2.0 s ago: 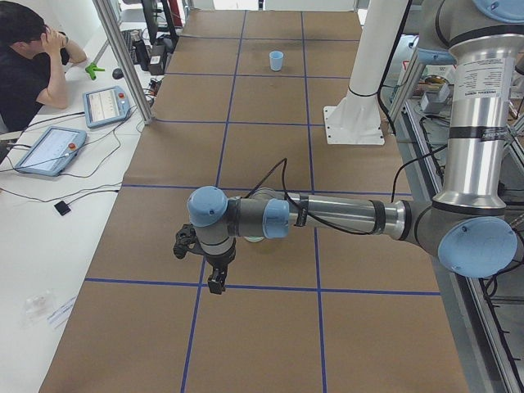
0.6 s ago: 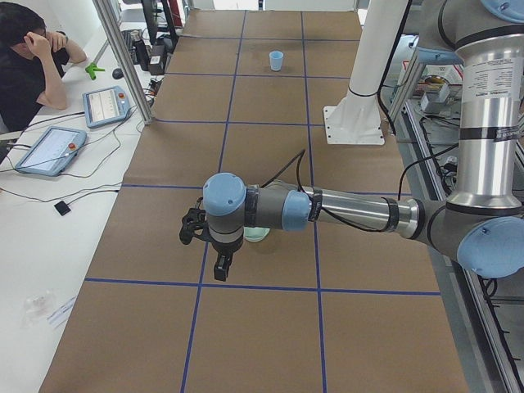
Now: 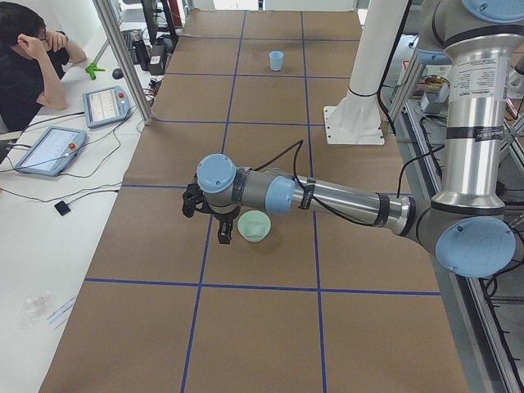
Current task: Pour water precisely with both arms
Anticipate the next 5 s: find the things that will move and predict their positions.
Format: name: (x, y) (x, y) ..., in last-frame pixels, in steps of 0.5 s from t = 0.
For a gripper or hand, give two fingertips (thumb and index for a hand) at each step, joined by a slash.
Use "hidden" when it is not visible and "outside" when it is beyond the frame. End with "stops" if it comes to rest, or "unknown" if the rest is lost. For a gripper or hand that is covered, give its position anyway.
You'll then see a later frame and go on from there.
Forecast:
pale green bowl: (254, 226) (254, 226) (254, 226) (254, 226) hidden hidden hidden (242, 111) (244, 112) (245, 117) (245, 120)
hand on the left: (20, 43)/(20, 36) (27, 47)/(31, 43) (34, 50)/(42, 50) (40, 53)/(52, 56) stops
robot's left gripper: (228, 237)/(233, 210) (241, 239)/(245, 215) (246, 253)/(249, 230) (251, 250)/(254, 228) (256, 244)/(257, 234) (260, 227)/(260, 227) (244, 170)/(244, 170) (246, 121)/(246, 121) (249, 119)/(249, 119) (250, 127)/(250, 127) (246, 126)/(244, 119)

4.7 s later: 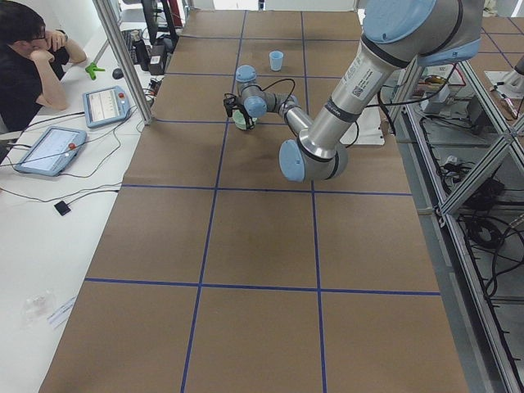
robot's left gripper: (249, 128)/(249, 128) (243, 122)/(240, 110) (244, 118)/(240, 102) (248, 126)/(243, 109) (250, 131)/(245, 115) (250, 135)/(245, 118) (251, 140)/(246, 124) stops
robot's right gripper: (263, 8)/(264, 3) (261, 6)/outside outside (267, 1)/outside (273, 12)/(276, 5) (274, 22)/(278, 15) (281, 41)/(285, 32) (286, 52)/(289, 43) (286, 58)/(289, 49) (284, 63)/(287, 54) (283, 64)/(286, 54)

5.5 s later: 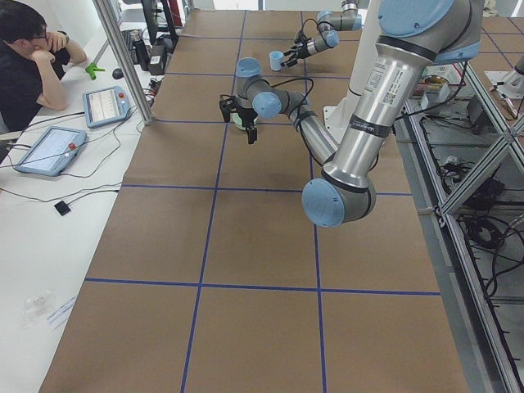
light blue cup: (276, 61) (276, 61) (276, 61) (276, 61) (276, 60) (275, 60) (274, 60) (273, 61) (268, 57) (260, 50) (255, 50)
hand on the left: (41, 52)/(52, 56) (41, 52)/(52, 56) (41, 52)/(52, 56) (41, 52)/(52, 56) (41, 52)/(52, 56) (41, 52)/(52, 56) (38, 51)/(45, 52) (32, 50)/(35, 46) (27, 50)/(30, 42) stops
robot's right gripper: (282, 65)/(285, 55) (280, 64)/(284, 54) (278, 66)/(282, 56) (277, 65)/(280, 55) (276, 64)/(279, 54) (274, 64)/(278, 54) (271, 69)/(275, 58) (269, 68)/(273, 58) (265, 63)/(268, 56) (256, 56)/(258, 48) (251, 52)/(250, 44)

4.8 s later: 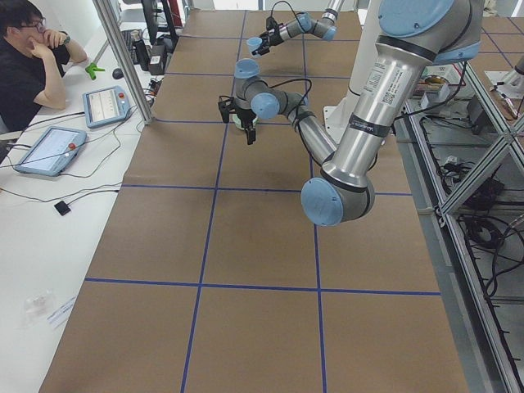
light blue cup: (255, 46) (253, 56) (251, 65) (253, 75) (258, 83) (259, 87) (259, 92) (260, 96) (260, 100) stops
robot's left gripper: (250, 144)/(244, 129) (248, 144)/(244, 128) (239, 155)/(238, 139) (228, 167)/(229, 149) (221, 174)/(223, 156) (221, 175)/(223, 157) (221, 176)/(223, 158) (221, 178)/(223, 160) (222, 179)/(224, 161) stops
robot's right gripper: (253, 53)/(253, 45) (248, 56)/(245, 48) (245, 71)/(240, 63) (257, 86)/(251, 79) (261, 92)/(253, 85) (262, 97)/(254, 90) (263, 105)/(255, 97) (264, 108)/(256, 101) stops

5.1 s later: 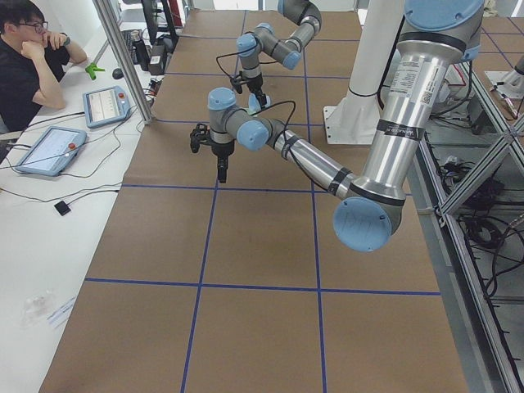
light blue cup: (259, 102) (258, 103) (257, 104) (250, 93) (239, 78) (233, 61) (239, 53) (250, 50) (257, 54) (262, 60) (262, 62)
robot's right gripper: (264, 109)/(258, 101) (263, 110)/(257, 102) (262, 110)/(256, 102) (254, 102)/(249, 95) (240, 85)/(237, 78) (230, 69)/(231, 62) (233, 50)/(236, 43) (247, 51)/(250, 44) (254, 60)/(256, 53) (258, 65)/(260, 58) (260, 66)/(261, 58)

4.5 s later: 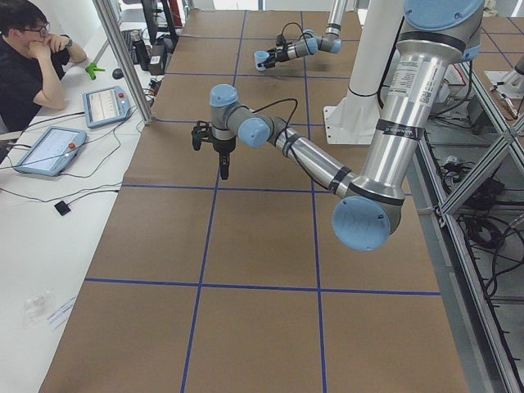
robot's left gripper: (225, 179)/(225, 161) (225, 179)/(225, 161) (225, 178)/(225, 160) (225, 178)/(225, 160) (225, 180)/(225, 162) (225, 179)/(225, 161) (225, 174)/(225, 156) (238, 151)/(235, 133) (243, 125)/(238, 109) (245, 124)/(242, 109) (248, 131)/(245, 117)
robot's right gripper: (259, 65)/(260, 58) (260, 66)/(261, 58) (260, 66)/(262, 57) (261, 65)/(263, 56) (262, 64)/(264, 55) (267, 60)/(267, 51) (270, 52)/(270, 43) (266, 43)/(265, 33) (256, 27)/(256, 18) (251, 9)/(249, 2) outside

